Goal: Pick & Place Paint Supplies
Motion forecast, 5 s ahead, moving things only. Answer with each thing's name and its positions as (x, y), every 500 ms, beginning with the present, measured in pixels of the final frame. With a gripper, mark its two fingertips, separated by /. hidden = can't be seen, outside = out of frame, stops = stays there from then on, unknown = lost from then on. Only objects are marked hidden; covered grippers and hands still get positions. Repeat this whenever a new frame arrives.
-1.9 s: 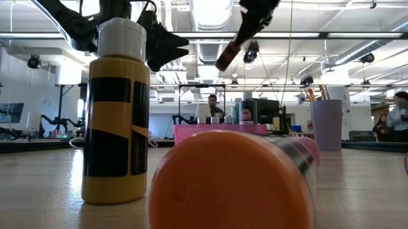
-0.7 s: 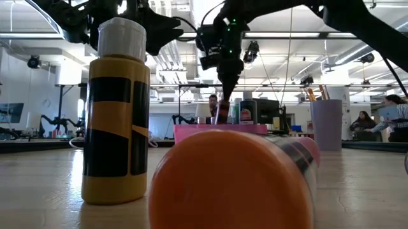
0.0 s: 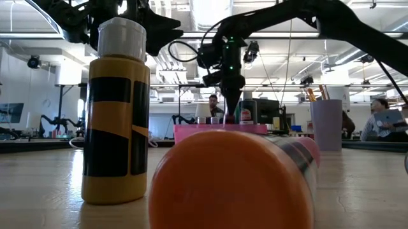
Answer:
robot's left gripper: (184, 33)/(182, 24) (184, 34)/(182, 25) (184, 34)/(182, 25) (184, 34)/(182, 25) (184, 34)/(182, 25) (184, 34)/(182, 25) (184, 34)/(182, 24) (184, 35)/(182, 24) (184, 36)/(182, 24) (192, 37)/(186, 22) (192, 36)/(183, 18)
robot's right gripper: (231, 113)/(231, 113) (231, 117)/(231, 118) (234, 120)/(234, 120) (235, 120)/(234, 120) (232, 110)/(232, 110) (229, 68)/(230, 68) (233, 36)/(233, 36) outside outside outside/(385, 35) outside

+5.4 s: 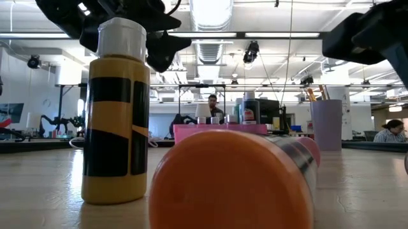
gray paint bottle: (407, 163) (407, 163) (403, 163) (382, 90) hidden hidden hidden hidden hidden hidden hidden
robot's left gripper: (190, 43)/(180, 24) (191, 46)/(183, 28) (191, 45)/(183, 28) (192, 45)/(183, 29) outside outside outside outside outside outside outside
robot's right gripper: outside outside outside (407, 67)/(380, 75) outside outside outside outside outside outside outside

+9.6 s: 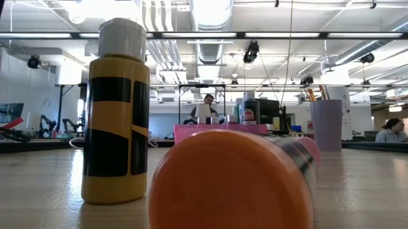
robot's left gripper: outside outside outside outside outside (208, 7)/(206, 13) (184, 63)/(180, 69) (180, 98)/(174, 102) (181, 107)/(174, 109) (185, 112)/(178, 115) (188, 119)/(180, 121)
robot's right gripper: outside outside outside outside outside outside (299, 35)/(308, 35) (309, 54)/(319, 53) (309, 47)/(320, 46) stops

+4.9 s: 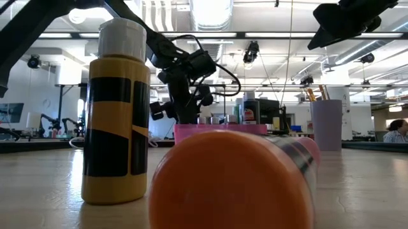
robot's left gripper: (186, 116)/(179, 119) (189, 120)/(181, 123) (190, 120)/(181, 123) (193, 118)/(179, 123) (192, 115)/(178, 119) (193, 115)/(178, 119) (203, 114)/(188, 120) (202, 122)/(186, 129) (199, 131)/(183, 136) (198, 134)/(186, 138) (200, 133)/(192, 136)

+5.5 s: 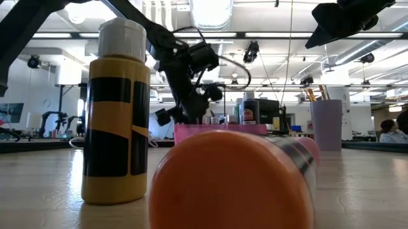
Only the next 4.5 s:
robot's left gripper: (199, 126)/(191, 129) (217, 74)/(220, 74) (222, 67)/(225, 65) (208, 92)/(205, 93) (203, 114)/(198, 116) (198, 121)/(191, 123) (195, 134)/(186, 135) (200, 132)/(187, 136) (200, 140)/(187, 143) (195, 141)/(187, 143)

